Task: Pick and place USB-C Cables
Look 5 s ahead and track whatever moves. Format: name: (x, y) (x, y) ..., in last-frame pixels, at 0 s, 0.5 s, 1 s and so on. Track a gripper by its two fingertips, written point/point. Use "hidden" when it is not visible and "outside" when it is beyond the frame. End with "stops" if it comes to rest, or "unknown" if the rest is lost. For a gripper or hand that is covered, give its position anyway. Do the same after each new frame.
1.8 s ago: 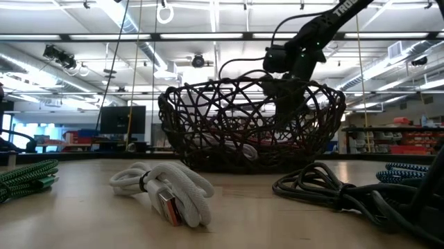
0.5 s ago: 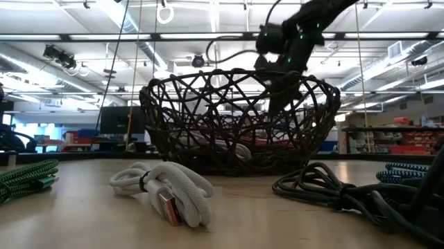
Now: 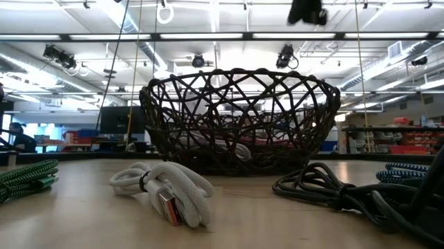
blue braided cable: (413, 177) (413, 177) (413, 177) (413, 177) (413, 177) (411, 178) hidden hidden (267, 68) (256, 89) (246, 95)
robot's right gripper: (288, 25)/(288, 25) outside outside/(438, 19) outside outside outside outside outside (270, 75)/(269, 77) (237, 80)/(235, 83) (241, 95)/(239, 96)

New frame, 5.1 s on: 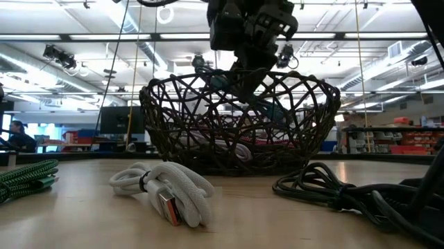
blue braided cable: (244, 97) (246, 116) (248, 136) stops
robot's left gripper: outside outside (135, 13)/(138, 1) (122, 28)/(131, 19) (76, 35)/(90, 29) outside outside outside outside outside outside
robot's right gripper: (243, 97)/(242, 99) (238, 83)/(233, 90) outside outside outside outside outside outside outside stops

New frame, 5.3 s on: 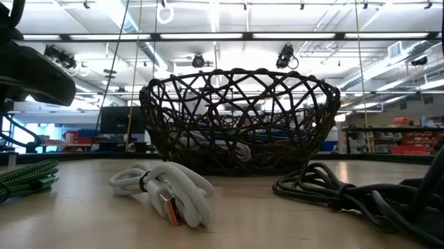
dark purple braided cable: hidden (15, 148) (154, 3) (199, 43) (228, 77) (229, 98) (232, 109) (232, 122) stops
robot's left gripper: outside outside (150, 12)/(151, 12) (202, 46)/(202, 45) (224, 85)/(224, 85) (216, 113)/(216, 113) (221, 112)/(221, 110) (228, 111)/(232, 104) (234, 87)/(239, 79) (180, 37)/(186, 32) (165, 20)/(170, 14)

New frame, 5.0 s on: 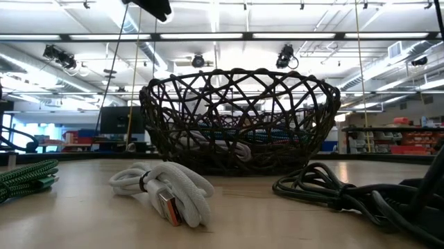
black bundled cable: (364, 199) (364, 199) (364, 199) (364, 199) (364, 199) (364, 199) (366, 198) (377, 196) (372, 189) (357, 39) hidden
robot's left gripper: (165, 20)/(170, 14) (160, 14)/(162, 7) outside outside outside outside outside outside outside stops
robot's right gripper: outside outside outside outside/(397, 16) outside outside (385, 145)/(431, 158) outside outside outside outside

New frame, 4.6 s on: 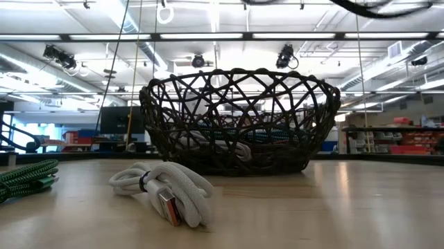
black bundled cable: (354, 2) hidden (246, 9) (238, 24) (233, 64) (239, 102) (236, 108) (236, 122) stops
robot's left gripper: outside outside outside outside outside outside outside outside outside outside (106, 46)/(105, 21)
robot's right gripper: outside outside (257, 14)/(257, 14) (251, 29)/(251, 29) (250, 69)/(250, 69) (266, 110)/(265, 111) (259, 114)/(258, 117) (243, 82)/(242, 88) (243, 3)/(243, 8) outside outside

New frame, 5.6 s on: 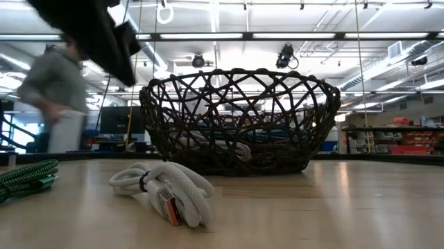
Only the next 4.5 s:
green braided cable: (19, 182) (19, 182) (19, 182) (22, 182) (32, 183) (35, 183) (35, 183) (35, 183) (66, 164) (106, 140)
white braided cable: (164, 192) (164, 192) (164, 192) (164, 192) (164, 192) (164, 192) (164, 192) (164, 192) (172, 190) (182, 188)
robot's left gripper: (129, 82)/(115, 67) (42, 128)/(2, 124) (31, 124)/outside (58, 129)/(2, 129) (62, 161)/(9, 168) (84, 142)/(36, 150) (95, 144)/(52, 152) (89, 146)/(44, 152) (77, 182)/(29, 190) (65, 177)/(62, 178)

